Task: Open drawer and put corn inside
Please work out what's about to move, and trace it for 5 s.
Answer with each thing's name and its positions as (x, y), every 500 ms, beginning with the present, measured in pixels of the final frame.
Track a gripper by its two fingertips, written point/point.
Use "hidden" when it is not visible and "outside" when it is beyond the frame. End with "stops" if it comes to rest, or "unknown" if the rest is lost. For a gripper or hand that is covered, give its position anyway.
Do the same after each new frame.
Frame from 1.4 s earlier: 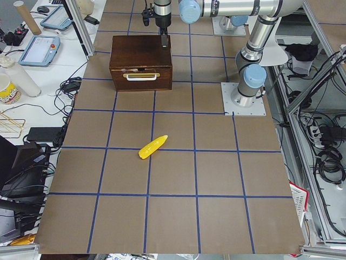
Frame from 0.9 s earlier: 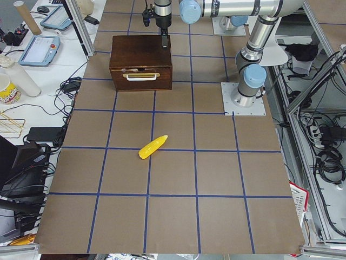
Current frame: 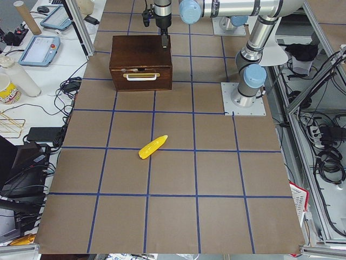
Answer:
robot's left gripper: (165, 50)/(164, 39) (165, 51)/(164, 40) (163, 51)/(163, 40) (160, 56)/(158, 45) (154, 68)/(153, 55) (145, 83)/(145, 70) (138, 88)/(139, 74) (136, 90)/(137, 76) (136, 91)/(138, 77) stops

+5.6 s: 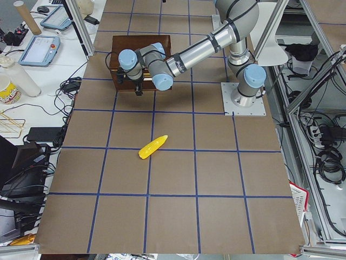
wooden drawer with white handle: (141, 69) (141, 70) (141, 70) (141, 71) (141, 72) (141, 73) (141, 74) (141, 75) (141, 76) (141, 78) (141, 80)
robot's left gripper: (141, 93)/(142, 79) (143, 93)/(143, 79) (142, 94)/(143, 80) (141, 94)/(143, 80) (141, 96)/(143, 82) (140, 98)/(142, 84) (140, 100)/(142, 86) (139, 101)/(142, 87) (138, 102)/(141, 87) (138, 104)/(141, 90) (138, 107)/(142, 92)

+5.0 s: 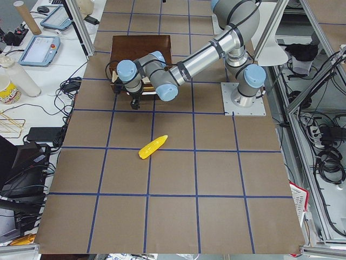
robot's left gripper: (138, 107)/(142, 92) (138, 108)/(142, 94) (138, 110)/(142, 96) (137, 113)/(142, 99) (137, 113)/(141, 99) (138, 116)/(140, 101) (144, 128)/(142, 112) (149, 136)/(144, 121) (153, 143)/(146, 130) (156, 145)/(147, 134) (160, 153)/(150, 141)

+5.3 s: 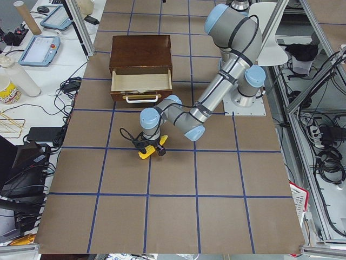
yellow corn cob: (152, 147) (152, 147) (150, 145) (146, 140) (141, 118) (135, 95) (135, 83) (138, 78) (140, 80) (141, 84) (141, 87)
robot's left gripper: (160, 154)/(150, 143) (158, 153)/(148, 143) (154, 150)/(150, 145) (147, 144)/(144, 141) (138, 126)/(136, 122) (133, 98)/(132, 94) (133, 79)/(133, 75) (138, 80)/(138, 76) (139, 84)/(139, 80) (138, 85)/(138, 82) (137, 87)/(137, 75)

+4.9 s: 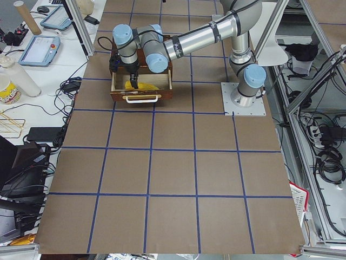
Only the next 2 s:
robot's left gripper: (137, 87)/(137, 78) (138, 80)/(138, 67) (140, 68)/(140, 56) (147, 54)/(146, 41) (153, 51)/(151, 39)

